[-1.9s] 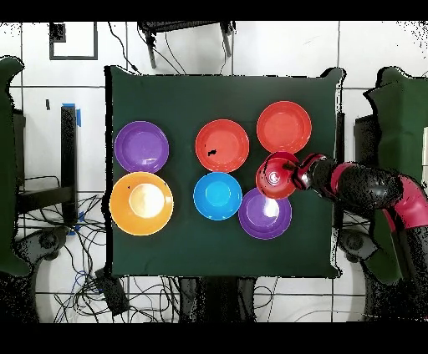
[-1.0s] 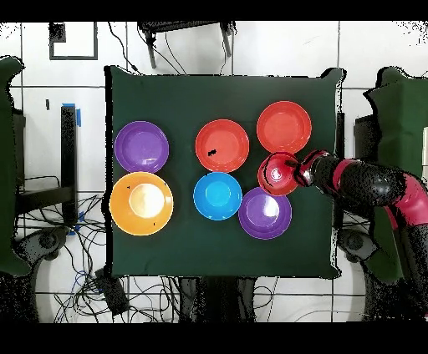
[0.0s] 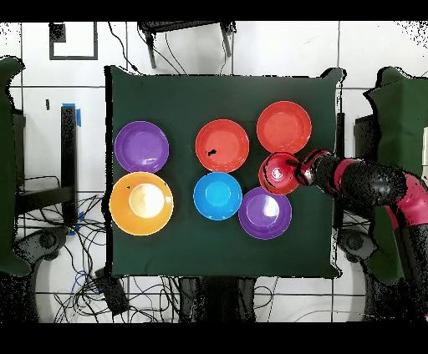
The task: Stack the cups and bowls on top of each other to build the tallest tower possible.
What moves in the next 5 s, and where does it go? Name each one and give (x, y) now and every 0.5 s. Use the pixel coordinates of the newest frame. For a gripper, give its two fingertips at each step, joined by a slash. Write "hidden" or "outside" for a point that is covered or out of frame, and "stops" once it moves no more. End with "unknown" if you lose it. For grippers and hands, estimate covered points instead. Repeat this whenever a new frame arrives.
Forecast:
small red bowl: (279, 175) (282, 175) (283, 175) (286, 176) (288, 176) (289, 176) (292, 176) (291, 176) (287, 175) stops
gripper: (291, 160)/(291, 160) (293, 161)/(293, 161) (294, 161)/(294, 161) (300, 162)/(300, 162) (300, 162)/(300, 162) (301, 163)/(301, 163) (303, 163)/(303, 163) (303, 161)/(303, 161) (300, 160)/(300, 160) stops

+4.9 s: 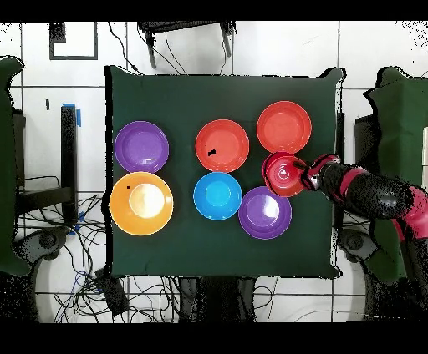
small red bowl: (286, 176) (286, 176) (284, 176) (283, 176) (279, 175) stops
gripper: (298, 162)/(298, 162) (298, 162)/(298, 162) (296, 162)/(296, 162) (296, 161)/(296, 161) (292, 160)/(292, 160) stops

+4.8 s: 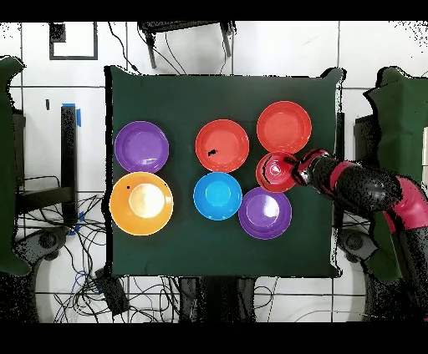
small red bowl: (276, 172) (278, 174) (281, 175) (282, 176) (284, 176) (289, 174) (291, 173) (289, 175) (286, 175) stops
gripper: (289, 158)/(289, 158) (293, 159)/(293, 159) (295, 161)/(295, 161) (295, 163)/(295, 163) (298, 165)/(298, 165) (296, 166)/(299, 164) (291, 170)/(301, 163) (290, 172)/(299, 164) (290, 175)/(299, 167) (295, 172)/(306, 162) (298, 168)/(309, 159)

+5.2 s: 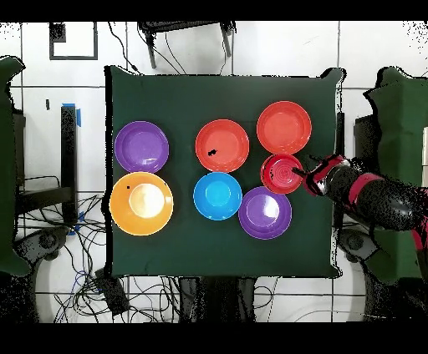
gripper: (298, 168)/(309, 159) (300, 171)/(311, 160) (305, 173)/(318, 162) (301, 150)/(314, 139) (291, 141)/(306, 131) (285, 156)/(300, 148) (284, 164)/(298, 157) (280, 165)/(295, 159) (297, 179)/(313, 174) (323, 191)/(341, 187) (305, 199)/(321, 195)

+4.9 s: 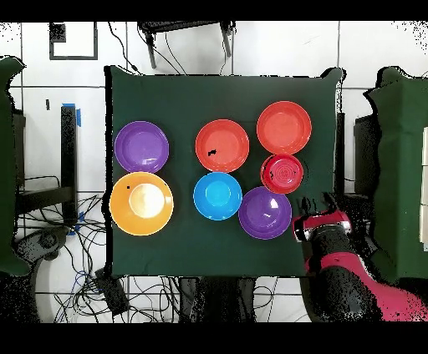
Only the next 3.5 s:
gripper: (309, 197)/(326, 193) (291, 211)/(307, 208) (278, 220)/(294, 219) (263, 222)/(279, 221) (242, 226)/(256, 226) (231, 237)/(246, 236) (229, 241)/(242, 241) (226, 239)/(239, 239)

